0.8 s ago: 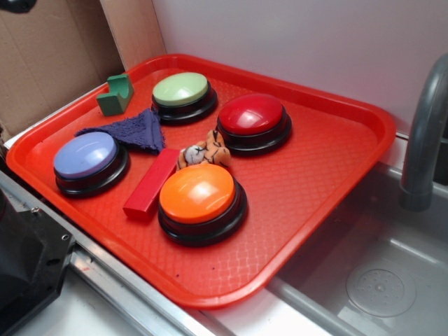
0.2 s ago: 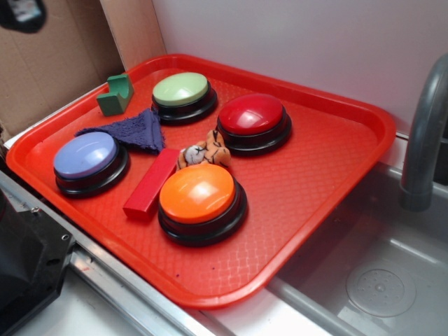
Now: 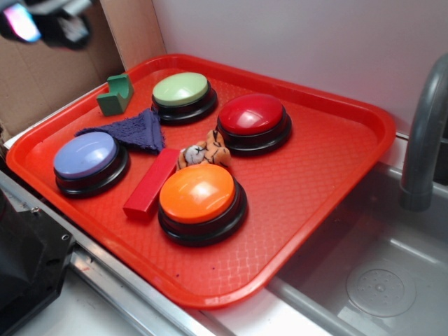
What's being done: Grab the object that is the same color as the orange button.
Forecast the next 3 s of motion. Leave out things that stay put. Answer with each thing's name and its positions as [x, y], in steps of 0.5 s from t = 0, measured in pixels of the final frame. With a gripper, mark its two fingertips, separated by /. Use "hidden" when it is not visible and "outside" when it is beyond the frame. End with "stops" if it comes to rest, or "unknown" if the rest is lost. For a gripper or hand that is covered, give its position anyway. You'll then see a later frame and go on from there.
orange plush tiger: [204, 155] [204, 155] [204, 155] [204, 156] [202, 162] [190, 153] [165, 101]
orange button with black base: [202, 204] [202, 204] [202, 204] [202, 205] [200, 211] [198, 218] [197, 219]
red rectangular block: [153, 185] [153, 185] [153, 185] [152, 186] [149, 190] [146, 194] [146, 195]
robot's right gripper: [41, 49]/[80, 52] [124, 98]/[166, 94] [184, 138]/[227, 135] [207, 162]/[248, 161] [209, 168]/[238, 168] [205, 167]/[224, 167] [177, 97]/[194, 95]

